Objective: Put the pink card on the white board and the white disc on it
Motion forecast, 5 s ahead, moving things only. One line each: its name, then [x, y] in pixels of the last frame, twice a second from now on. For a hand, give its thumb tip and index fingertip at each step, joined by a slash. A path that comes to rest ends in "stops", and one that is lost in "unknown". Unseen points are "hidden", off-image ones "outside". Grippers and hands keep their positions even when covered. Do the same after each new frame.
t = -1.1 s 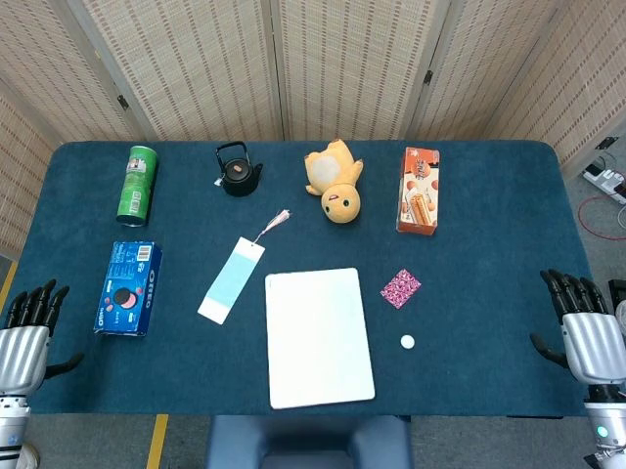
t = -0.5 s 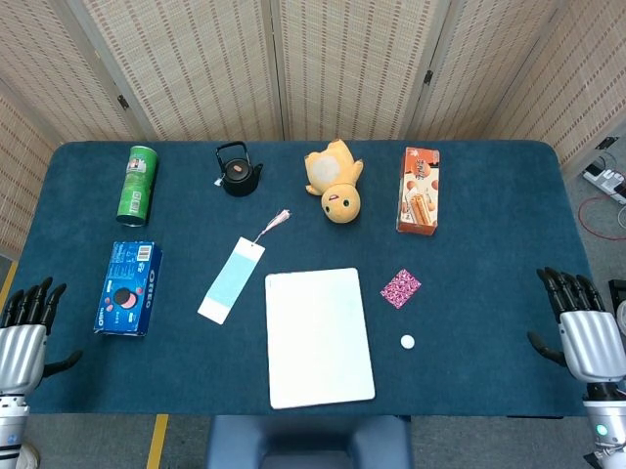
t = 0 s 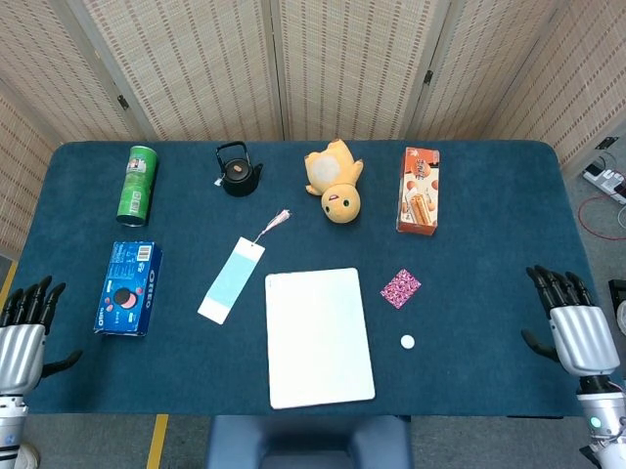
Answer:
pink patterned card: [400, 289] [400, 289] [400, 289] [400, 289] [400, 289] [400, 289] [400, 289] [401, 290] [402, 291] [384, 295] [335, 313]
left robot hand: [81, 352]/[65, 283] [80, 353]/[63, 285] [75, 356]/[57, 287] [73, 357]/[54, 289] [72, 357]/[53, 289] [72, 357]/[52, 289] [68, 358]/[50, 290] [68, 358]/[50, 289] [68, 357]/[50, 289] [68, 357]/[49, 289] [66, 358]/[44, 290]
right robot hand: [522, 330]/[527, 269] [474, 316]/[464, 265] [433, 309]/[414, 271] [416, 307]/[395, 274] [412, 304]/[392, 273] [410, 302]/[391, 272] [409, 300]/[390, 270] [409, 300]/[391, 271] [411, 300]/[394, 273] [395, 302]/[376, 277] [350, 319]/[323, 290]

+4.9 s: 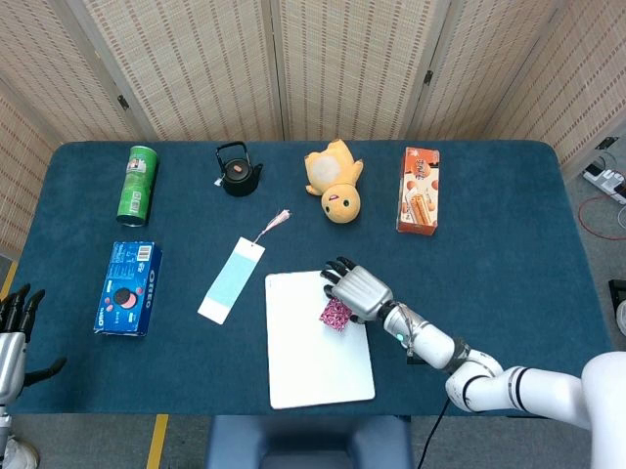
pink patterned card: [337, 312] [327, 319] stops
small white disc: [407, 342] hidden [407, 342] [407, 342] [407, 342] [407, 342] [407, 342] [394, 333] [350, 323] [329, 319] [326, 319]
left robot hand: [66, 359]/[44, 290] [66, 358]/[44, 290] [76, 354]/[58, 284] [76, 355]/[59, 286] [74, 357]/[56, 287] [74, 357]/[55, 288] [73, 357]/[54, 289] [72, 357]/[52, 288] [71, 357]/[51, 289] [67, 359]/[46, 290] [69, 354]/[47, 285]
right robot hand: [351, 319]/[327, 292] [345, 320]/[306, 280] [400, 337]/[371, 304] [415, 353]/[392, 323] [415, 353]/[396, 328] [413, 350]/[397, 329] [412, 349]/[397, 330] [399, 340]/[384, 320] [356, 330]/[338, 311] [336, 327]/[309, 300] [379, 302]/[350, 263]

